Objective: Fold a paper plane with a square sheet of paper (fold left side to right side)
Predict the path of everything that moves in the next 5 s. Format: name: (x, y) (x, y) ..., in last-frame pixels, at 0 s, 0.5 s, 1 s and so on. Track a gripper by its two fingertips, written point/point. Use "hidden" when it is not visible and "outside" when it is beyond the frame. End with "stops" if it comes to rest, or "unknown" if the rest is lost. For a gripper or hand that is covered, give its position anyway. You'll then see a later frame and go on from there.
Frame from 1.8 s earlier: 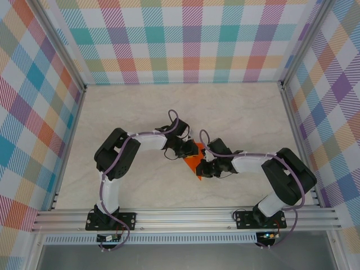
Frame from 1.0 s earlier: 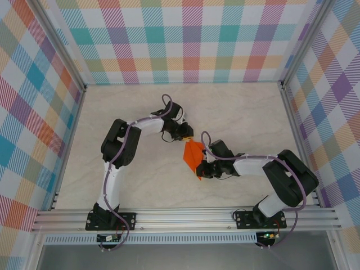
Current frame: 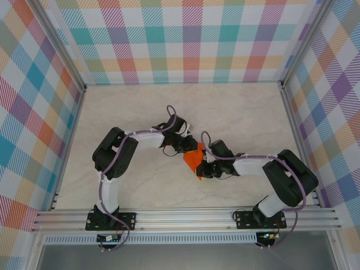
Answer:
robot's left gripper: (195, 149)/(197, 149) (196, 149)/(198, 149) (196, 149)/(197, 149) (196, 149)/(198, 149) (196, 149)/(197, 149) (195, 149)/(197, 149) (195, 149)/(197, 149) (195, 149)/(197, 149) (195, 149)/(197, 149) (195, 149)/(197, 148) (192, 133)/(199, 131)
robot's right gripper: (197, 175)/(197, 175) (199, 176)/(199, 176) (197, 164)/(197, 164) (193, 164)/(193, 164) (193, 163)/(193, 163) (196, 167)/(196, 167) (201, 172)/(201, 172) (203, 169)/(203, 169) (198, 173)/(198, 173) (206, 181)/(206, 181) (209, 169)/(219, 171)

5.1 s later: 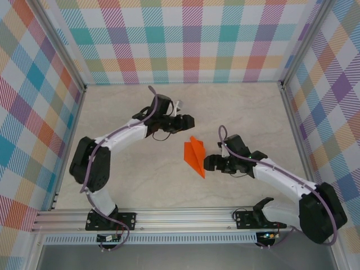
orange folded paper: (196, 155) (196, 155) (196, 155) (195, 144) (193, 132) (195, 124) (197, 124) (200, 129) (199, 135) (197, 142) (196, 148)
robot's left gripper: (187, 128)/(195, 125) (186, 148)/(194, 144) (197, 142)/(199, 142) (197, 140)/(197, 139) (191, 118)/(191, 118) (190, 108)/(190, 108) (194, 107)/(194, 107) (188, 116)/(193, 114) (132, 120)/(147, 117) (106, 128)/(124, 122) (109, 128)/(127, 123)
robot's right gripper: (205, 165)/(218, 167) (204, 154)/(215, 156) (206, 152)/(219, 153) (203, 161)/(218, 161) (213, 140)/(220, 142) (204, 145)/(206, 145) (199, 141)/(200, 141) (202, 143)/(203, 143) (212, 150)/(212, 150) (203, 152)/(203, 151) (198, 158)/(200, 152)

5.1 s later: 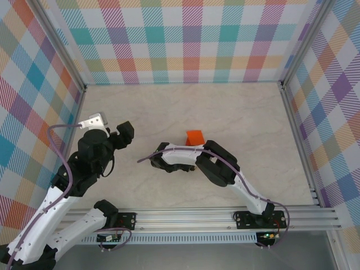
orange folded paper: (196, 148) (197, 148) (198, 148) (199, 147) (199, 148) (202, 148) (202, 150) (199, 152) (199, 156) (200, 160) (199, 162)
robot's left gripper: (110, 128)/(128, 123) (137, 130)/(154, 126) (179, 146)/(189, 142) (193, 144)/(196, 143) (192, 141)/(197, 139) (195, 135)/(197, 135) (193, 141)/(193, 141) (191, 143)/(191, 143) (192, 141)/(192, 141) (185, 146)/(190, 144) (189, 161)/(198, 165)
robot's right gripper: (198, 160)/(200, 151) (189, 171)/(204, 155) (209, 161)/(225, 162) (211, 159)/(223, 164) (211, 158)/(222, 164) (211, 159)/(222, 165) (212, 152)/(221, 159) (208, 145)/(214, 151) (204, 147)/(207, 150) (206, 151)/(206, 151) (203, 153)/(204, 154)

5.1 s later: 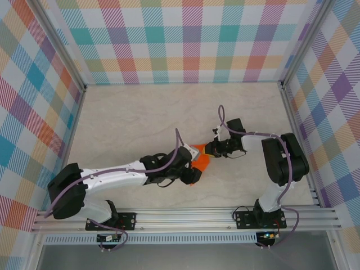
orange folded paper: (199, 161) (197, 161) (196, 162) (197, 162) (197, 161) (196, 160) (194, 157) (192, 155) stops
robot's left gripper: (190, 168)/(199, 173) (192, 171)/(201, 178) (191, 172)/(196, 176) (194, 173)/(196, 175) (193, 175)/(194, 176) (195, 170)/(195, 170) (194, 170)/(194, 170) (194, 165)/(194, 165) (194, 164)/(194, 164) (193, 166)/(193, 166) (192, 166)/(192, 166)
robot's right gripper: (202, 153)/(203, 153) (202, 154)/(202, 154) (202, 155)/(202, 155) (201, 154)/(203, 155) (210, 139)/(218, 143) (220, 156)/(230, 161) (208, 161)/(217, 165) (198, 159)/(206, 162) (193, 154)/(200, 157) (192, 153)/(198, 155) (192, 152)/(197, 155)

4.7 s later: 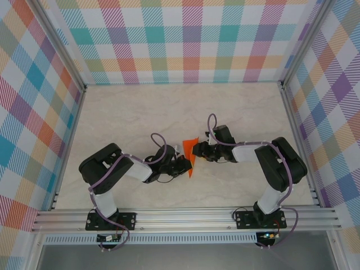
robot's left gripper: (192, 166)/(192, 166) (192, 165)/(192, 165) (191, 162)/(191, 162) (191, 163)/(191, 162) (189, 164)/(191, 163) (181, 162)/(187, 158) (179, 150)/(184, 146) (183, 150)/(187, 147) (186, 148)/(186, 148) stops
robot's right gripper: (192, 153)/(197, 155) (193, 151)/(198, 153) (191, 152)/(196, 154) (190, 153)/(195, 155) (190, 153)/(195, 155) (190, 153)/(195, 155) (190, 153)/(195, 155) (190, 153)/(195, 155) (190, 153)/(195, 155) (189, 153)/(195, 155) (190, 138)/(199, 143)

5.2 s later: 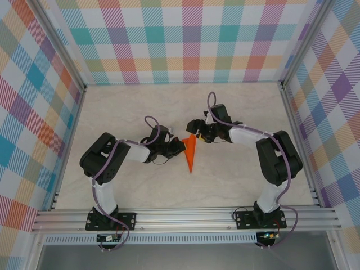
robot's left gripper: (186, 148)/(186, 148) (186, 148)/(186, 148) (185, 147)/(185, 147) (185, 148)/(185, 148) (186, 148)/(186, 148) (186, 148)/(186, 148) (186, 148)/(186, 148) (186, 148)/(186, 148) (186, 148)/(186, 148) (186, 148)/(186, 148) (176, 147)/(180, 145)
robot's right gripper: (187, 130)/(196, 136) (184, 134)/(195, 141) (184, 135)/(195, 141) (184, 135)/(195, 142) (184, 135)/(195, 142) (185, 131)/(198, 138) (187, 142)/(190, 143) (188, 146)/(190, 147) (189, 147)/(191, 148) stops

